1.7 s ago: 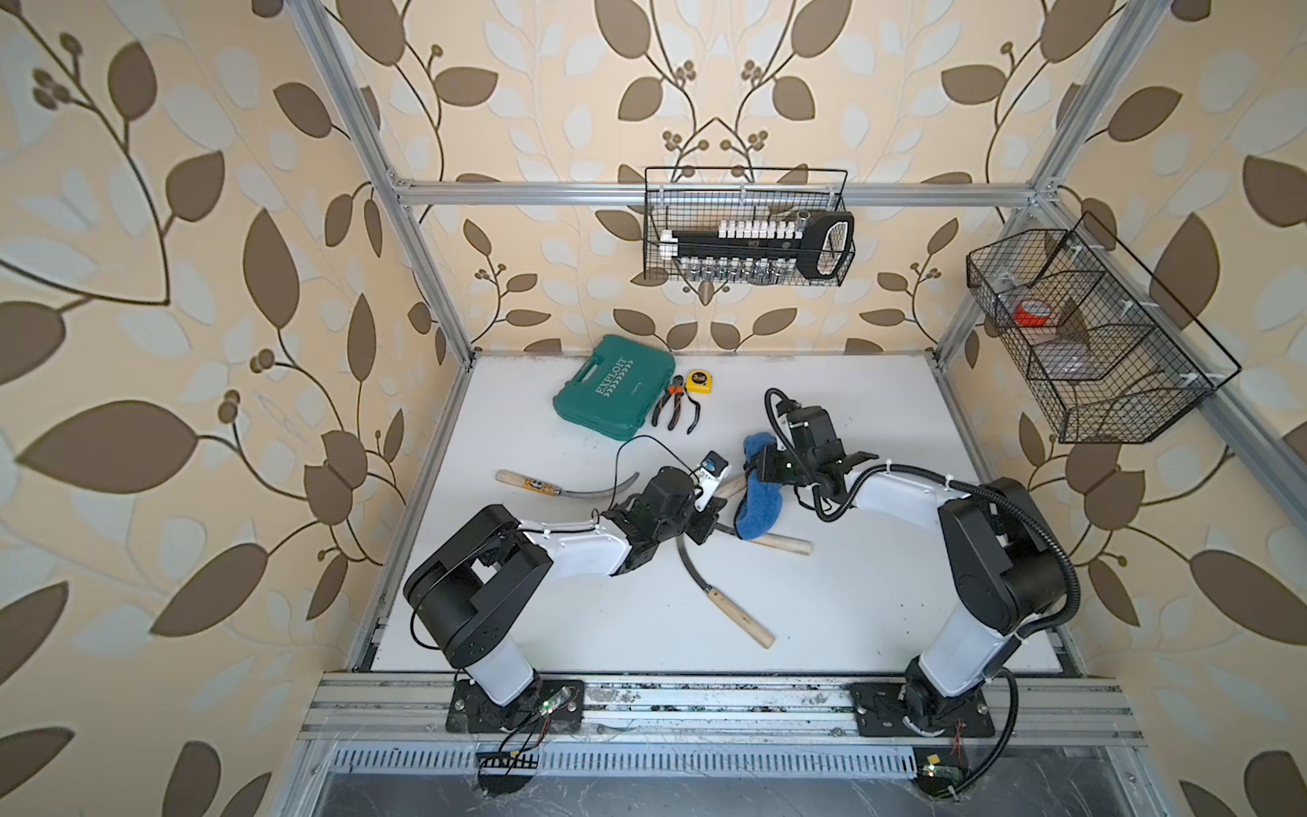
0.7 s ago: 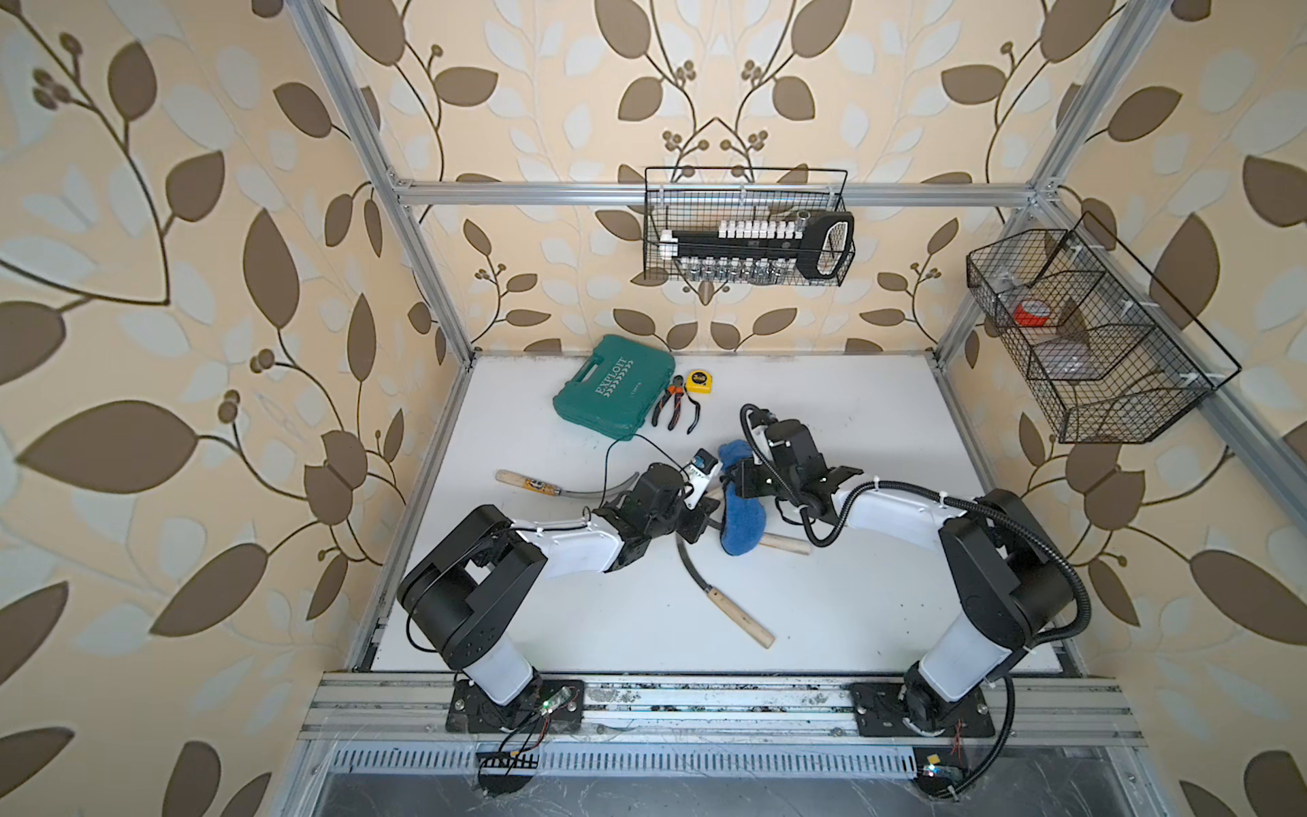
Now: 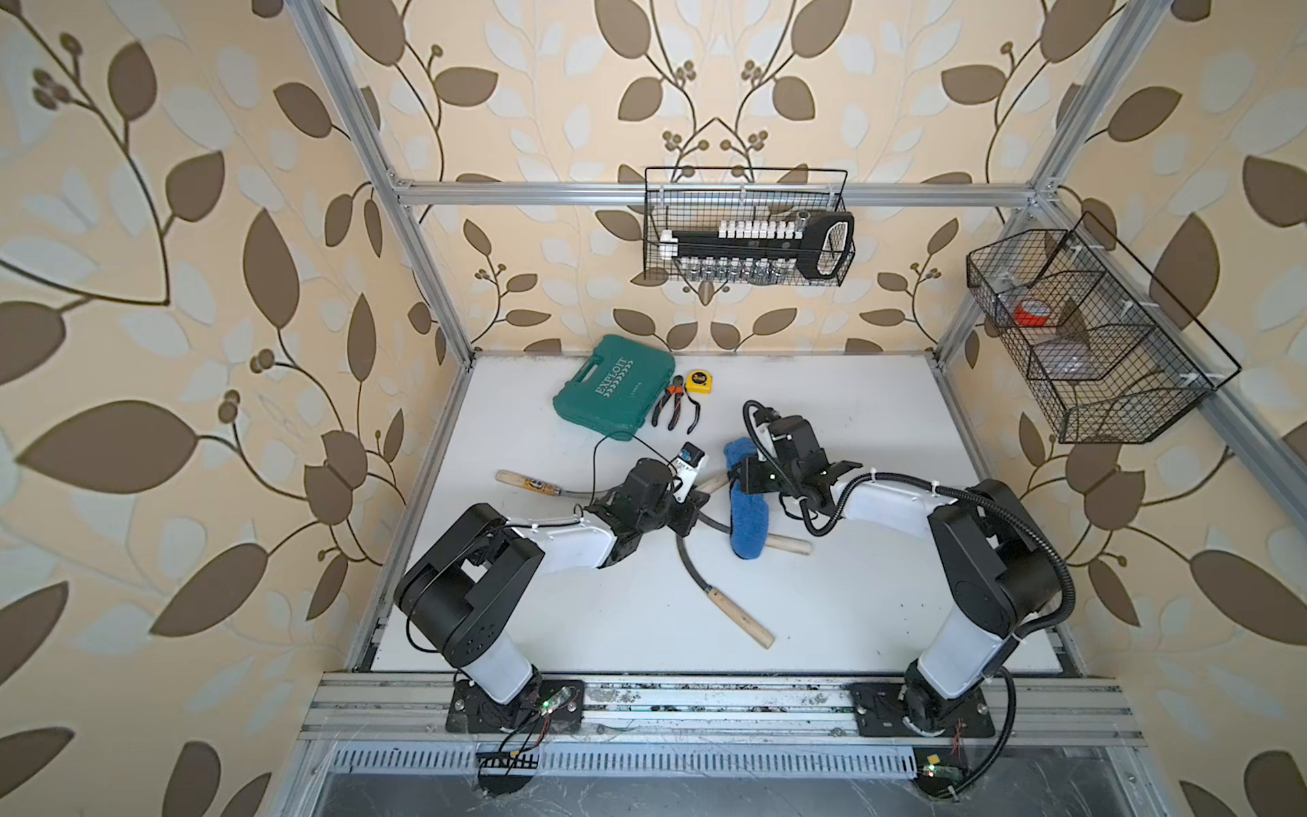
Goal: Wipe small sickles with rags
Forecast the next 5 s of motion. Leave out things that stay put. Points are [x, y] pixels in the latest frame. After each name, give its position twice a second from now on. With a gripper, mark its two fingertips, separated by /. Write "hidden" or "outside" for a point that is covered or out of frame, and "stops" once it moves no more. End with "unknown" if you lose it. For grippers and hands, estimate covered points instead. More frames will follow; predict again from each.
blue rag: [747, 500] [739, 502] [734, 501] [749, 495] [795, 491] [818, 485] [800, 480] [776, 480] [794, 480] [786, 479] [776, 477]
small sickle with wooden handle: [735, 470] [733, 472] [732, 473] [736, 471] [748, 469] stops
robot's right gripper: [734, 470]/[737, 470] [716, 474]/[718, 474] [703, 482]/[705, 482] [734, 464]/[736, 464] [804, 428]/[806, 428] [824, 441]/[827, 441] [799, 443]/[802, 444] [746, 448]/[749, 448] [809, 447]/[812, 448] [780, 444]/[783, 444] [755, 444]/[758, 444]

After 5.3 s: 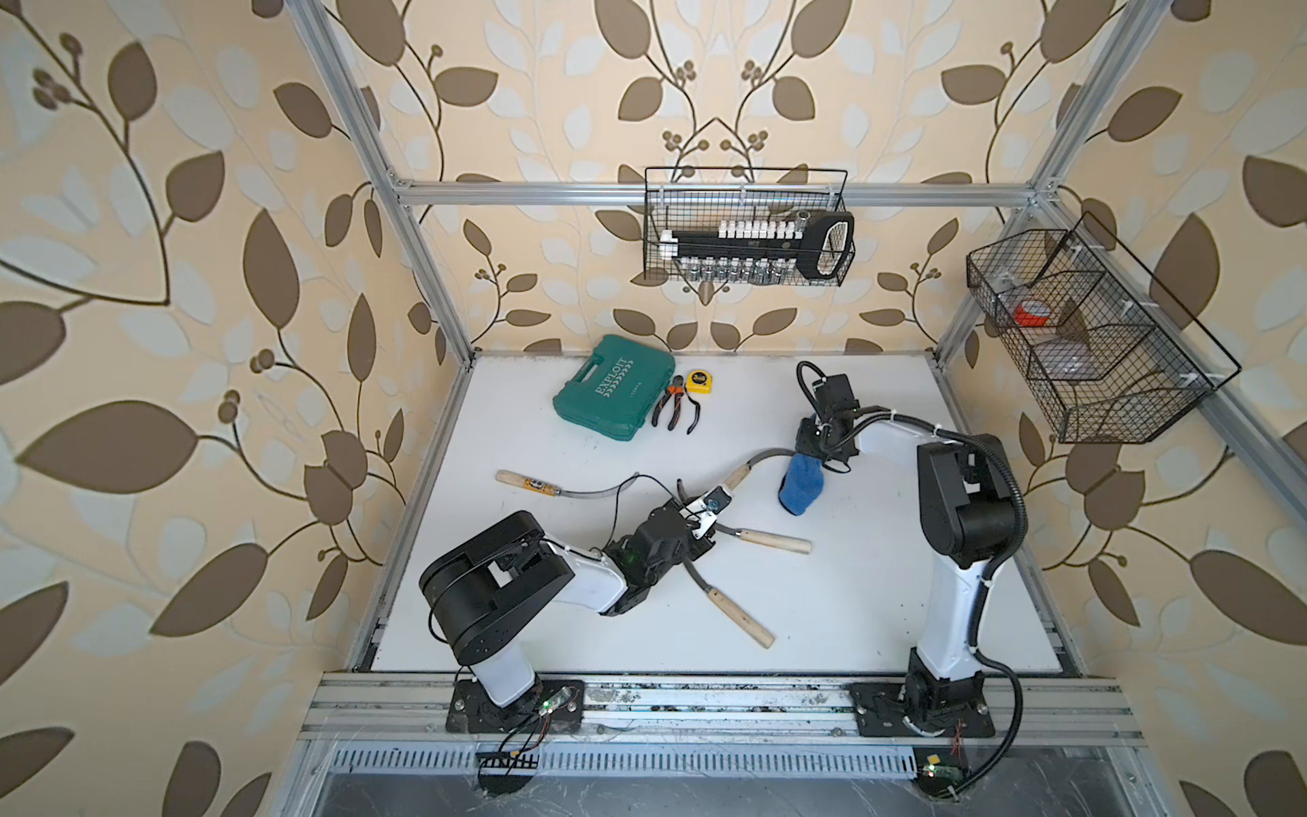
blue rag: [803, 476] [805, 477] [807, 479] [809, 480] [813, 494] [774, 507] [752, 519] [740, 520] [740, 515] [744, 511] [744, 469]
small sickle with wooden handle: [756, 466] [754, 465] [753, 464] [752, 464] [735, 451] [705, 441] [731, 462] [746, 436] [750, 416] [748, 408] [704, 413]
robot's left gripper: [708, 496]/[715, 504] [706, 494]/[713, 502] [702, 496]/[710, 504] [706, 493]/[714, 501] [704, 477]/[713, 484] [666, 458]/[676, 460] [680, 474]/[688, 475] [700, 476]/[707, 479] [709, 478]/[716, 481] [717, 479]/[723, 481] [719, 483]/[726, 484]
robot's right gripper: [809, 446]/[811, 447] [782, 442]/[784, 442] [734, 446]/[737, 446] [810, 449]/[813, 450] [813, 456]/[816, 456] [768, 470]/[771, 470] [740, 486]/[743, 486] [727, 482]/[730, 482] [726, 467]/[728, 467] [728, 468]/[731, 468] [717, 442]/[719, 441]

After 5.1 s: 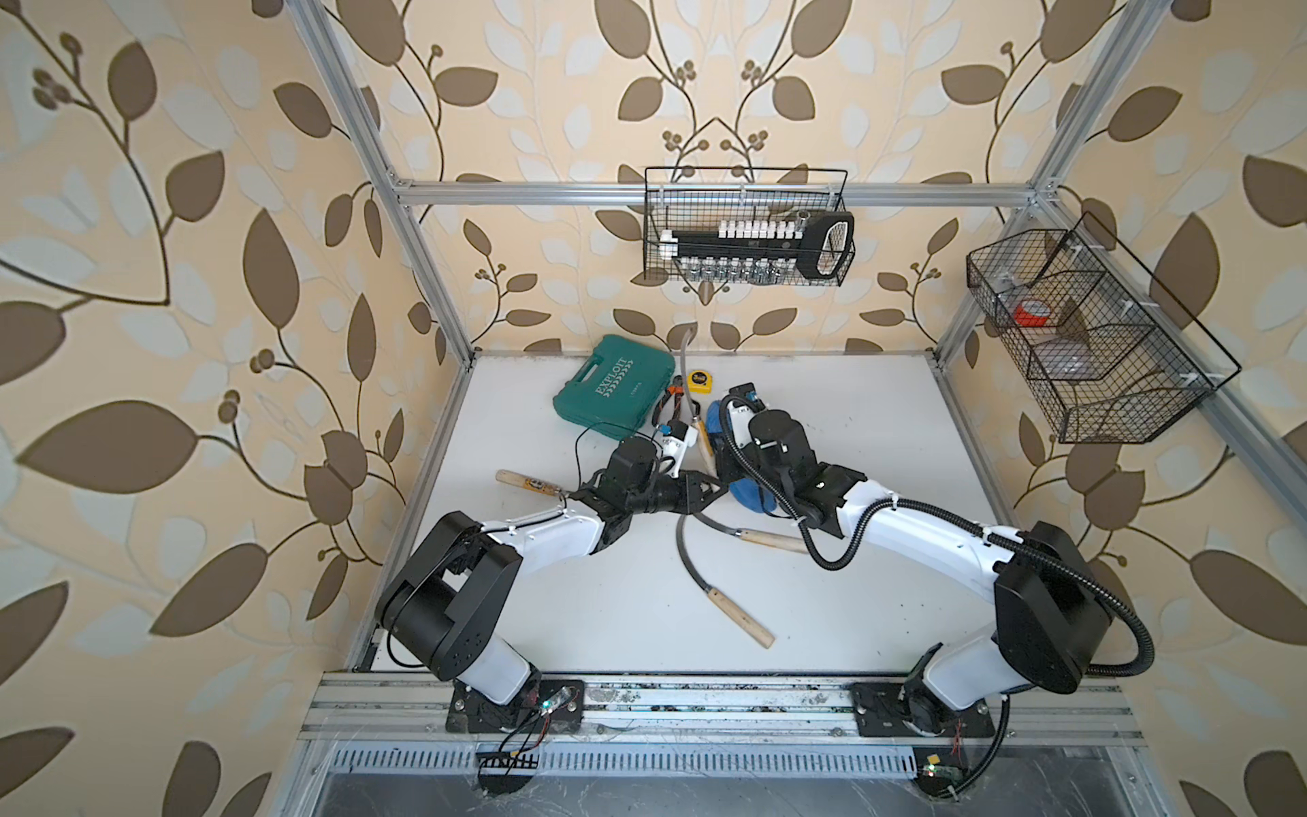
blue rag: [743, 462] [739, 460] [746, 482] [735, 499] [726, 510] [718, 516] [718, 518] [733, 507] [765, 488] [772, 483] [769, 468]
small sickle with wooden handle: [696, 415] [700, 413] [693, 397] [694, 388] [693, 382] [690, 380] [692, 381] [695, 385] [733, 395] [762, 402] [766, 406]
robot's left gripper: [720, 488]/[726, 488] [717, 496]/[724, 496] [707, 462]/[714, 463] [701, 454]/[709, 456] [700, 458]/[708, 461] [702, 452]/[710, 455] [703, 455]/[711, 458] [705, 457]/[713, 460] [730, 471]/[739, 476] [736, 479]/[745, 484] [738, 479]/[747, 483]
robot's right gripper: [713, 436]/[716, 435] [732, 432]/[735, 432] [727, 456]/[729, 456] [709, 468]/[711, 467] [699, 483]/[700, 482] [699, 478]/[700, 478] [713, 471]/[715, 470] [701, 481]/[704, 480] [772, 443]/[776, 444] [753, 456]/[756, 457] [753, 425]/[756, 426]

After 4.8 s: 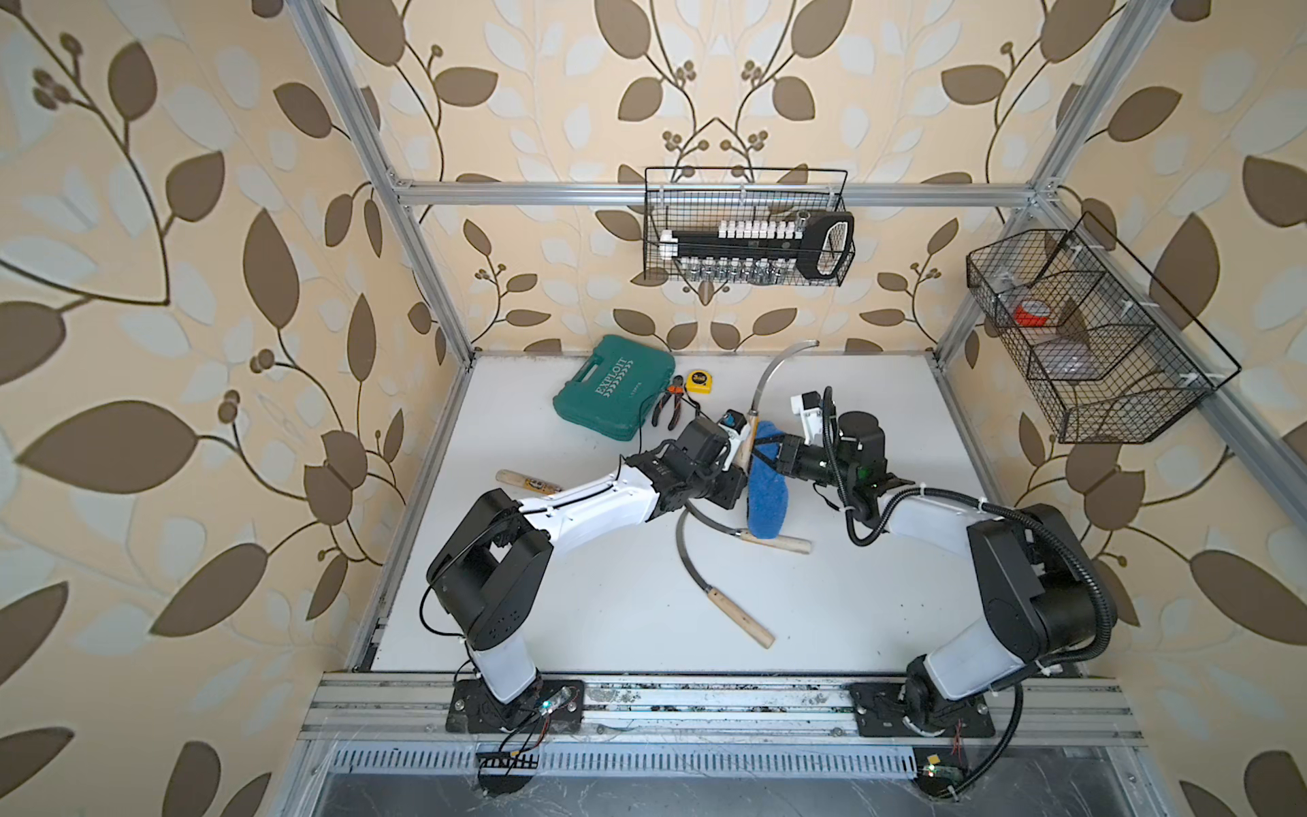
blue rag: [768, 482] [770, 439] [760, 486] [766, 453] [765, 476] [764, 488] [772, 455] [770, 485] [765, 506] [764, 514] [772, 471]
robot's right gripper: [749, 444]/[753, 445] [754, 408]/[757, 410] [738, 452]/[742, 453] [750, 405]/[753, 407] [742, 451]/[746, 453] [740, 458]/[743, 459] [755, 411]/[758, 413] [746, 466]/[750, 467] [743, 477]/[747, 477] [741, 484]/[745, 484] [750, 437]/[755, 437]

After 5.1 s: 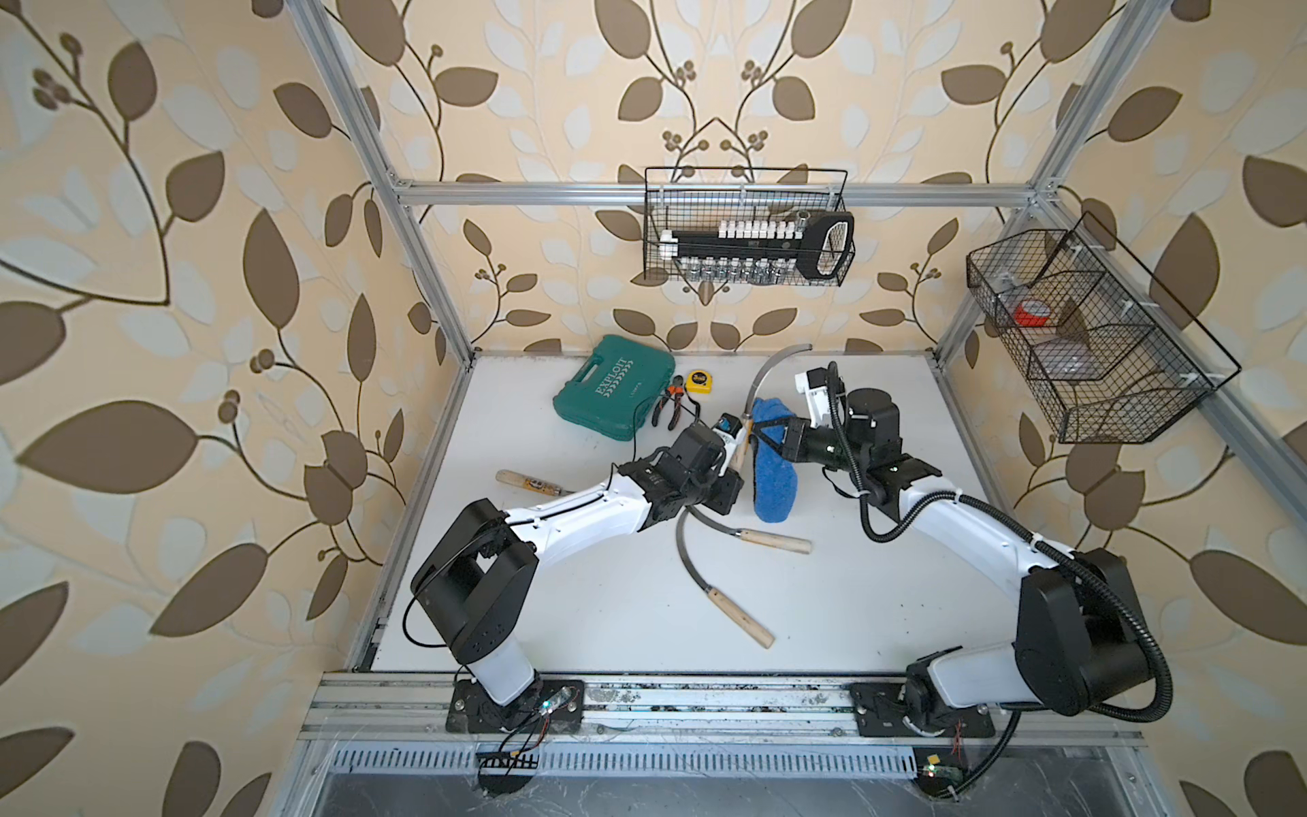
blue rag: [774, 460] [777, 458] [775, 447] [766, 433] [768, 435] [768, 437] [768, 429] [768, 416] [768, 403] [788, 374] [768, 423]
robot's right gripper: [754, 427]/[759, 428] [775, 427]/[779, 428] [755, 411]/[756, 412] [750, 404]/[751, 404] [754, 404]/[757, 403] [753, 409]/[756, 409] [752, 409]/[754, 409] [746, 407]/[748, 406] [749, 375]/[751, 374] [775, 346]/[777, 345] [751, 394]/[753, 393]

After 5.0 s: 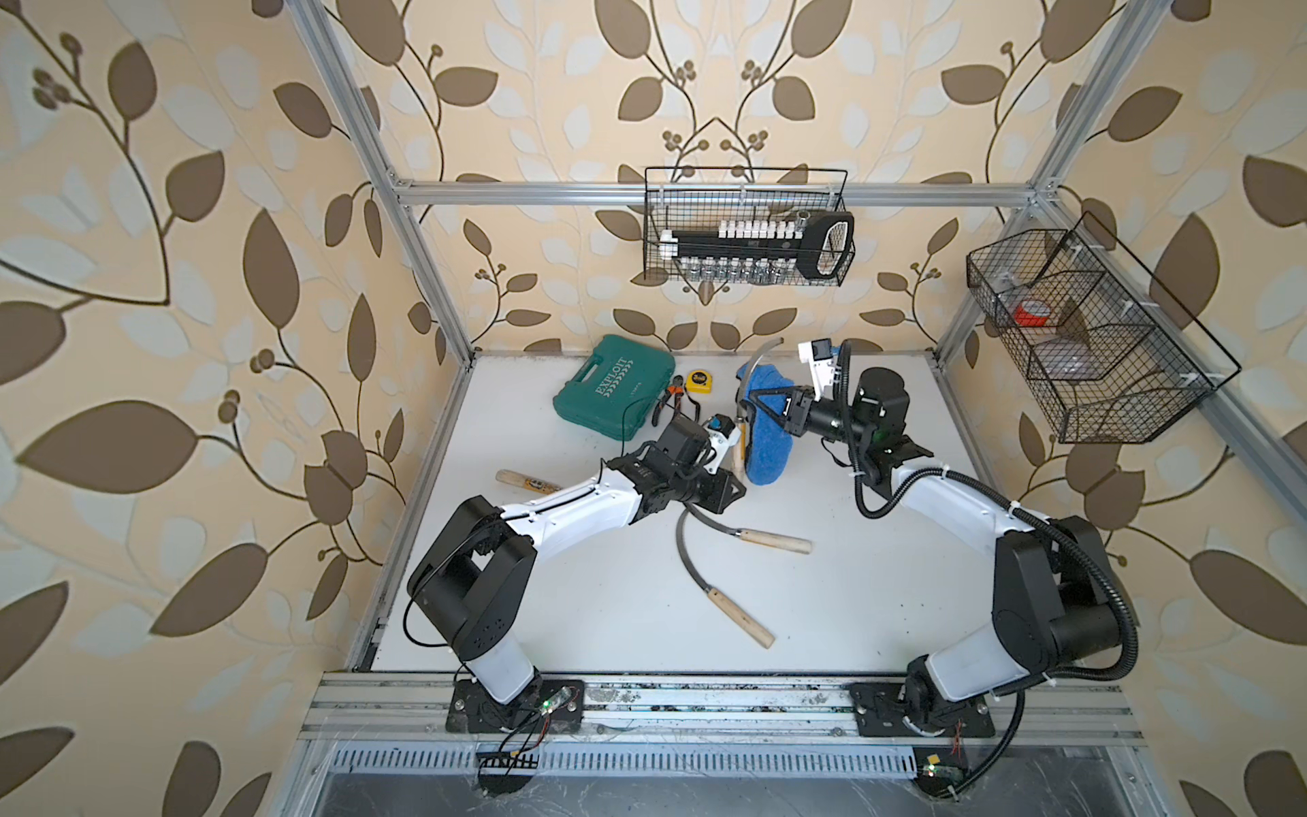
blue rag: [768, 423] [770, 411] [777, 406] [768, 417] [777, 405] [769, 434] [762, 441] [756, 444] [757, 420] [759, 414] [749, 443]
robot's left gripper: [735, 488]/[743, 491] [737, 483]/[745, 486] [739, 480]/[747, 483] [733, 486]/[742, 490] [737, 480]/[746, 484] [733, 487]/[741, 490] [730, 492]/[739, 495] [721, 510]/[729, 514] stops
robot's right gripper: [751, 394]/[753, 393] [755, 380]/[756, 380] [762, 372]/[764, 371] [742, 400]/[744, 399] [767, 364]/[770, 362] [750, 415]/[753, 414] [776, 412]/[778, 412] [732, 430]/[734, 430] [741, 386]/[742, 386] [745, 374]/[746, 373] [732, 416]/[734, 415]

